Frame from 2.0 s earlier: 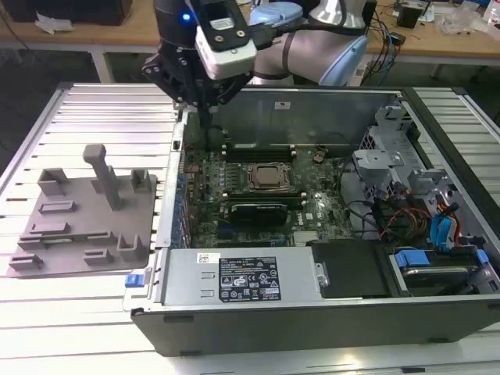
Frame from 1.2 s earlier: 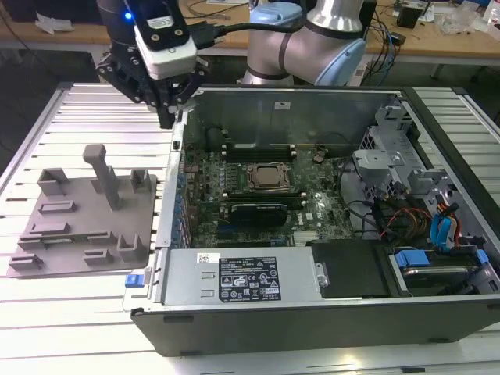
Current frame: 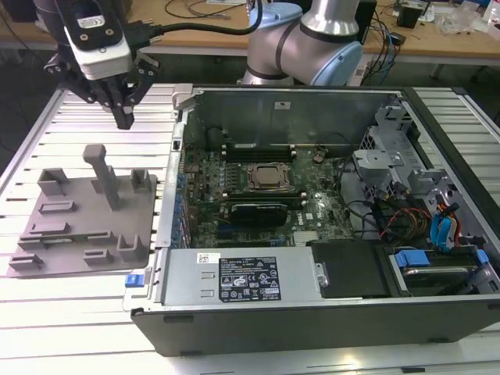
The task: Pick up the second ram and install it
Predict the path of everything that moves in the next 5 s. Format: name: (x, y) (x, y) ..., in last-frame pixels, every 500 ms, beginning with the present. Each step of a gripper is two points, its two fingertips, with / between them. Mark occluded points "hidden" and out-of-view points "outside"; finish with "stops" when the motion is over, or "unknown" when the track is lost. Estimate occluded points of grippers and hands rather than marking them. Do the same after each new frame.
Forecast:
black two-finger gripper: (122, 129)/(127, 129) (107, 129)/(112, 129) (93, 130)/(97, 130) (78, 130)/(83, 130) (67, 134)/(72, 134) (58, 138)/(63, 137) (51, 142)/(56, 141) (49, 145)/(53, 144) (46, 148)/(51, 147) (43, 151)/(48, 149) (41, 153)/(46, 152)

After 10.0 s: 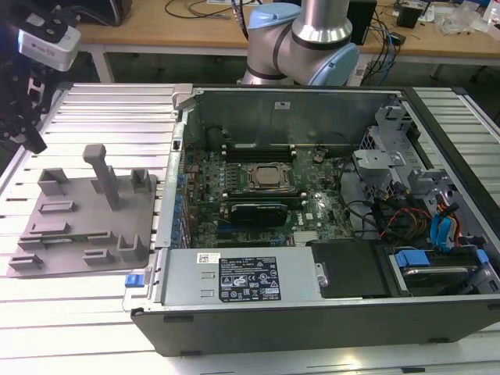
black two-finger gripper: (37, 152)/(41, 150) (36, 153)/(40, 150) (35, 153)/(39, 150) (34, 153)/(37, 150) (33, 153)/(36, 150) (32, 154)/(35, 151) (31, 154)/(35, 151) stops

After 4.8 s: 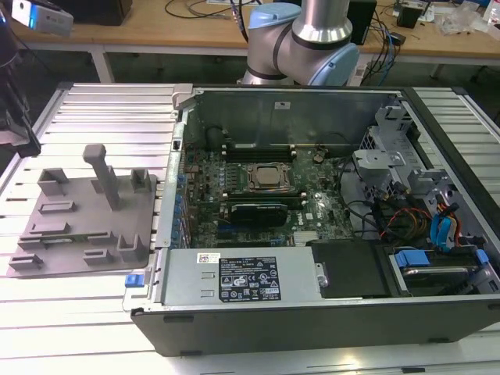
black two-finger gripper: (30, 155)/(31, 153) (30, 156)/(31, 153) (30, 157)/(32, 153) (31, 157)/(33, 154) (32, 157)/(34, 154) (32, 157)/(35, 154) (33, 157)/(35, 154) (33, 157)/(36, 154) (33, 158)/(37, 153) (32, 162)/(39, 149) (33, 165)/(41, 152)

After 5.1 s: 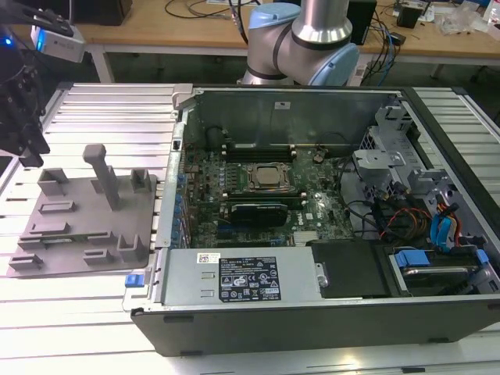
black two-finger gripper: (34, 166)/(41, 152) (37, 171)/(45, 158) (40, 175)/(47, 162) (41, 177)/(49, 164) (43, 181)/(50, 167) (45, 183)/(52, 170) (47, 186)/(54, 173) (49, 189)/(56, 176) (51, 192)/(58, 179) (52, 194)/(59, 182) (54, 197)/(60, 184)

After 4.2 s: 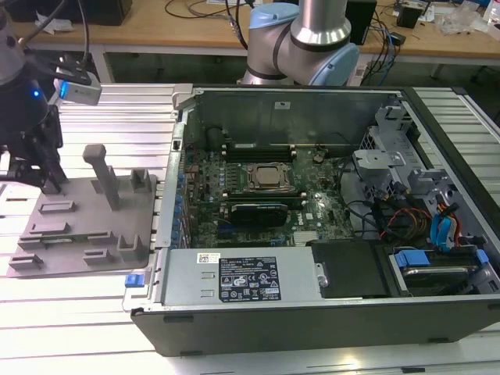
black two-finger gripper: (52, 193)/(59, 180) (53, 195)/(60, 182) (54, 198)/(61, 184) (55, 199)/(62, 186) (57, 201)/(63, 188) (58, 203)/(64, 190) (59, 205)/(66, 192) (61, 207)/(67, 194) (62, 210)/(69, 196) (63, 214)/(69, 201) (63, 221)/(69, 208)

